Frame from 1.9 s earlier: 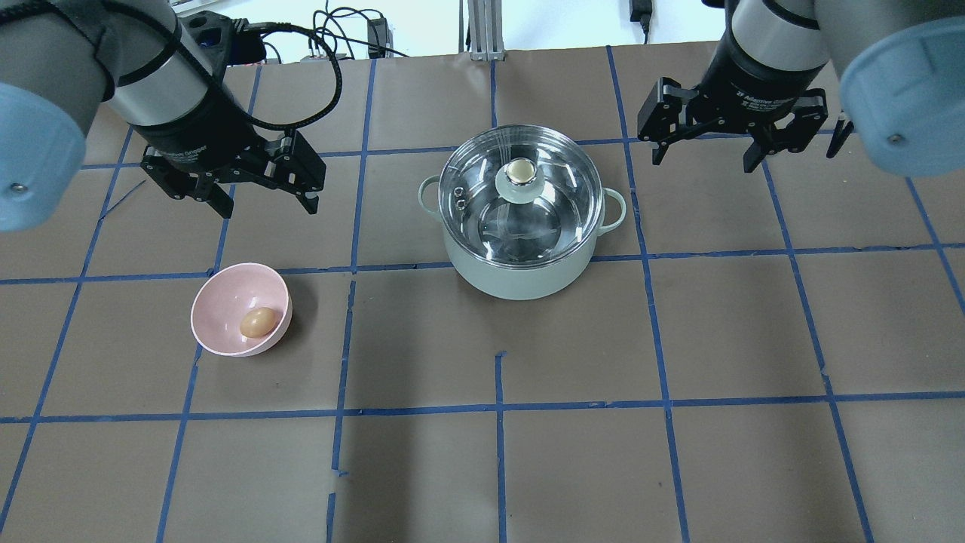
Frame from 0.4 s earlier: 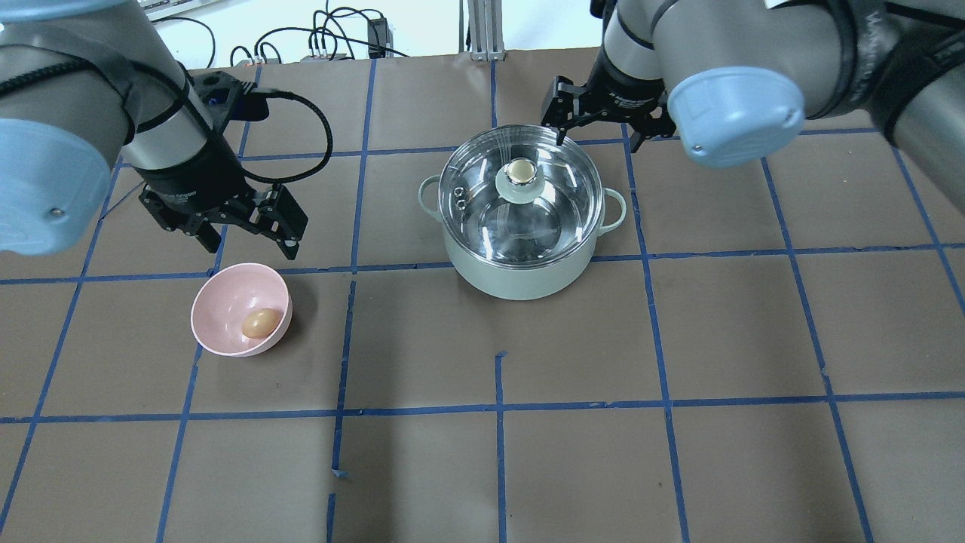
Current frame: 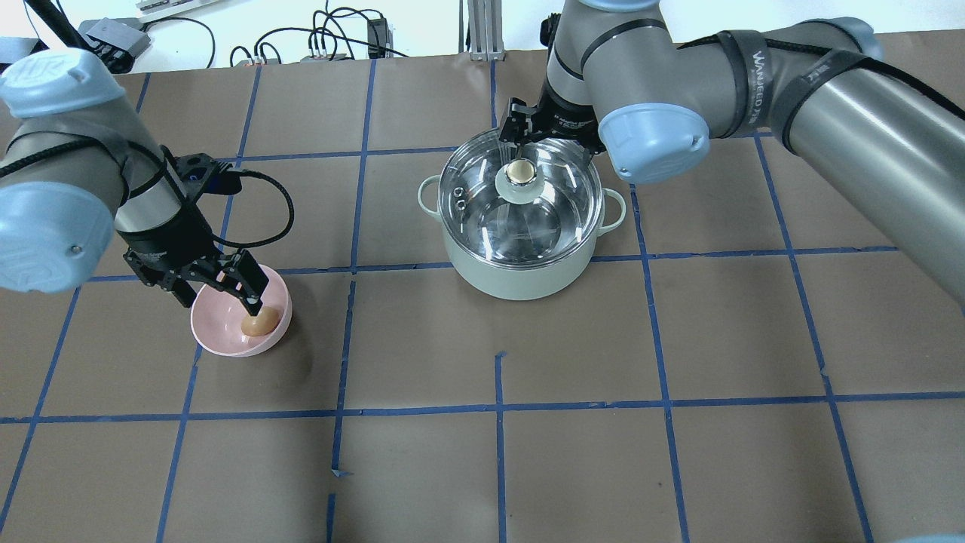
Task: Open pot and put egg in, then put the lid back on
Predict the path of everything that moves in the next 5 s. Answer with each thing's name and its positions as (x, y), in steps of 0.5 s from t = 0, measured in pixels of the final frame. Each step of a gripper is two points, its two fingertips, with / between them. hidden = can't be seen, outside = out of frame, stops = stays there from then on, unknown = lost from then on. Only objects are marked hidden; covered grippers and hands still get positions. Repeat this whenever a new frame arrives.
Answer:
glass pot lid: (522, 195) (522, 195) (522, 195) (520, 195) (519, 196) (525, 192) (535, 186) (632, 158) (698, 169) (725, 178) (728, 183)
robot's left gripper: (195, 300)/(256, 308) (199, 323)/(252, 339) (211, 320)/(263, 333) (212, 320)/(263, 330) (214, 321)/(265, 331) (227, 318)/(276, 328) (230, 316)/(278, 325) (235, 315)/(282, 324) (237, 316)/(283, 325) (241, 317)/(283, 325) (252, 320)/(276, 325)
robot's right gripper: (520, 153)/(582, 161) (500, 157)/(560, 166) (485, 164)/(543, 172) (488, 164)/(547, 172) (500, 171)/(540, 177) (506, 175)/(537, 179) (520, 163)/(553, 167) (620, 123)/(658, 129) (702, 130)/(742, 136) (706, 147)/(747, 152) (708, 151)/(748, 156)

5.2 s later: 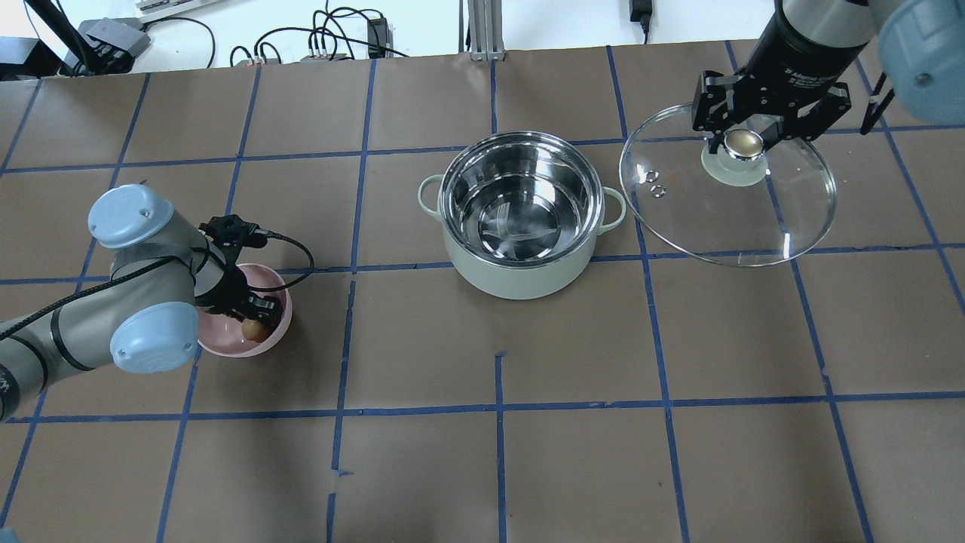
glass pot lid: (728, 184) (730, 184) (730, 184) (732, 186) (740, 190) (739, 189) (737, 188) (730, 187) (651, 186) (572, 185) (526, 186)
brown egg: (255, 327) (253, 320) (249, 286) (321, 230) (476, 184) (494, 201) (505, 219) (516, 237) (517, 244) (518, 250) (519, 253)
robot's left gripper: (252, 319)/(276, 324) (250, 313)/(274, 318) (246, 280)/(272, 286) (311, 226)/(343, 227) (459, 180)/(490, 178) (499, 205)/(528, 204) (489, 205)/(535, 204) (425, 186)/(493, 184) (309, 217)/(387, 219) (245, 235)/(327, 231) (242, 232)/(324, 228)
robot's right gripper: (709, 151)/(749, 156) (710, 152)/(750, 156) (710, 152)/(751, 156) (711, 154)/(752, 158) (719, 158)/(760, 162) (736, 159)/(777, 163) (738, 159)/(779, 163) (713, 155)/(753, 159) (614, 148)/(651, 153) (535, 146)/(568, 151) (511, 156)/(543, 160)

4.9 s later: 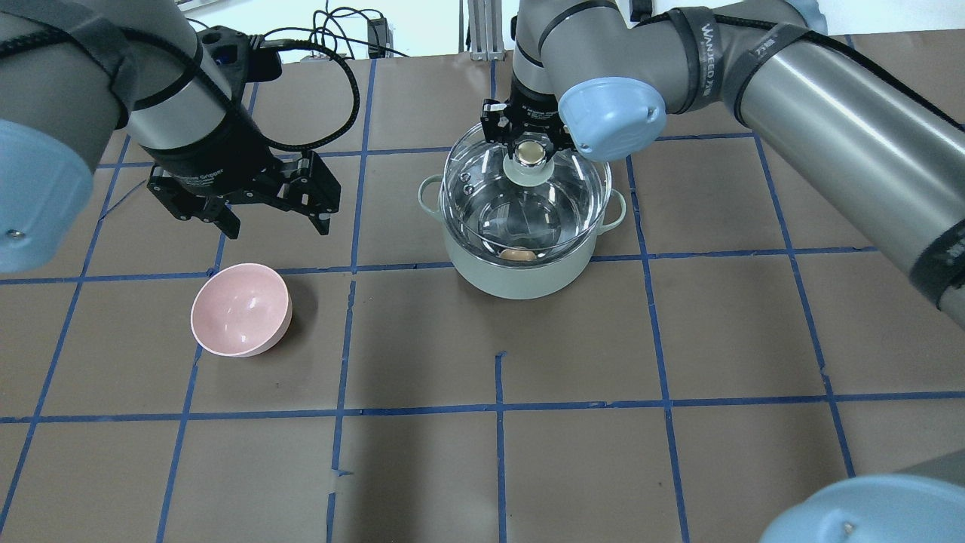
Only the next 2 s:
robot's right gripper: (512, 155)/(544, 159) (505, 162)/(536, 166) (500, 162)/(536, 166) (526, 125)/(587, 130) (641, 75)/(712, 85)

